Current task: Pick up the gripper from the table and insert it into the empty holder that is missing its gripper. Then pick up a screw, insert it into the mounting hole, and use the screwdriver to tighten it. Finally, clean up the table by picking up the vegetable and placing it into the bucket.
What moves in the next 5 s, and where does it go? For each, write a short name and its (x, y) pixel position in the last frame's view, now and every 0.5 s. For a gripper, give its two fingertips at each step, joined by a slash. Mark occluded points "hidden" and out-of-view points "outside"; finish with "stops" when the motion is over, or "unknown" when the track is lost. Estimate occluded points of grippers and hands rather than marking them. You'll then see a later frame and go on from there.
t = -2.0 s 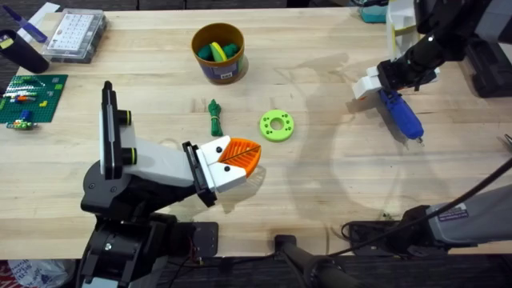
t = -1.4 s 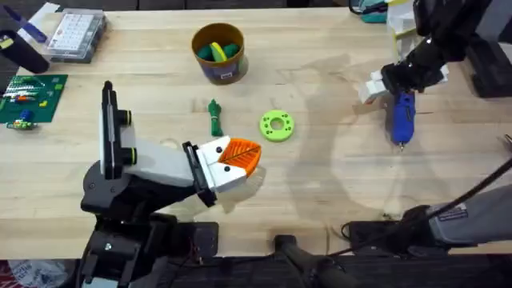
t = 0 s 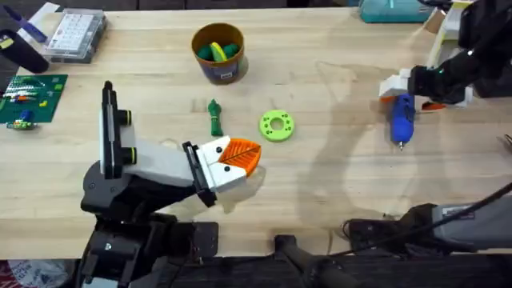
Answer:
blue electric screwdriver: (403, 112) (403, 112) (402, 110) (398, 109) (425, 70) (451, 32) (438, 16) (416, 6) (343, 5) (285, 10) (224, 24)
right gripper: (382, 101)/(422, 109) (375, 101)/(418, 110) (387, 98)/(410, 102) (388, 95)/(408, 102) outside outside outside outside outside outside outside

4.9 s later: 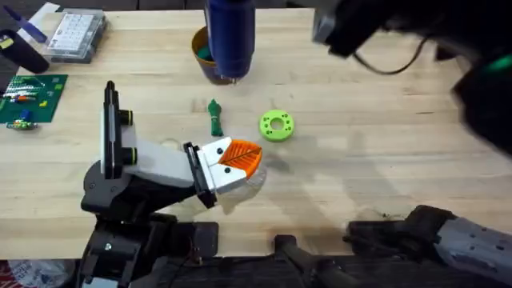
blue electric screwdriver: (230, 19) (200, 44) (181, 55) (177, 61) (176, 66) (176, 72) (176, 77) (183, 81) (185, 82) (172, 52) (229, 30)
right gripper: outside (178, 0)/(168, 11) (159, 16)/(148, 39) (159, 29)/(148, 56) (161, 36)/(150, 64) (162, 40)/(151, 68) (163, 44)/(152, 73) (170, 53)/(160, 82) (173, 56)/(163, 85) (146, 22)/(138, 33) (200, 0)/(192, 2)

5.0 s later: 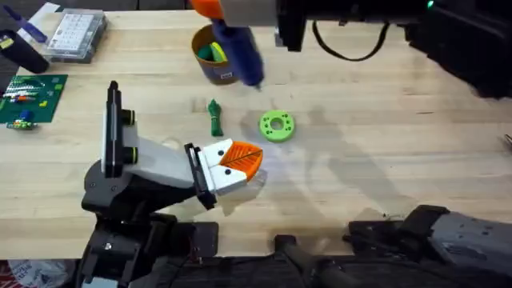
blue electric screwdriver: (229, 30) (287, 46) hidden hidden hidden hidden (301, 43) stops
left gripper: (262, 149)/(263, 151) (262, 149)/(263, 151) (262, 149)/(263, 151) (262, 149)/(263, 151) (243, 139)/(245, 141) (219, 126)/(221, 129) (199, 97)/(201, 101) (191, 64)/(194, 67) (194, 70)/(197, 78) (191, 91)/(203, 102) (184, 106)/(215, 108)
right gripper: (200, 0)/(192, 2) (272, 35)/(271, 48) (286, 38)/(288, 55) (288, 21)/(287, 64) (298, 11)/(298, 46) (311, 4)/(312, 20) (345, 0)/(345, 6) (391, 7)/(388, 14) (398, 18)/(397, 24) stops

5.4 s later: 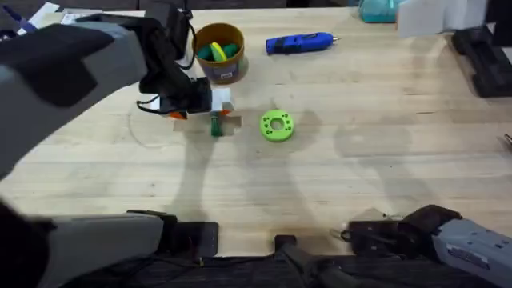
green toy asparagus bundle: (215, 118) (210, 85) (204, 52) (198, 19) (220, 33) (229, 40) stops
left gripper: (178, 118)/(225, 114) (183, 82)/(218, 80) (188, 46)/(211, 46) (194, 10)/(204, 13) (212, 24)/(225, 25) (196, 19)/(235, 16) (189, 4)/(221, 10) (195, 0)/(212, 17) (194, 0)/(211, 21) (194, 0)/(213, 26) (164, 42)/(205, 52)
right gripper: (398, 18)/(397, 24) (398, 18)/(397, 24) (398, 18)/(397, 24) (398, 18)/(397, 24) (398, 18)/(397, 24) (398, 18)/(397, 24) (398, 18)/(397, 24) (398, 18)/(397, 24) (398, 18)/(397, 24) (404, 16)/(395, 26) (440, 37)/(398, 45)

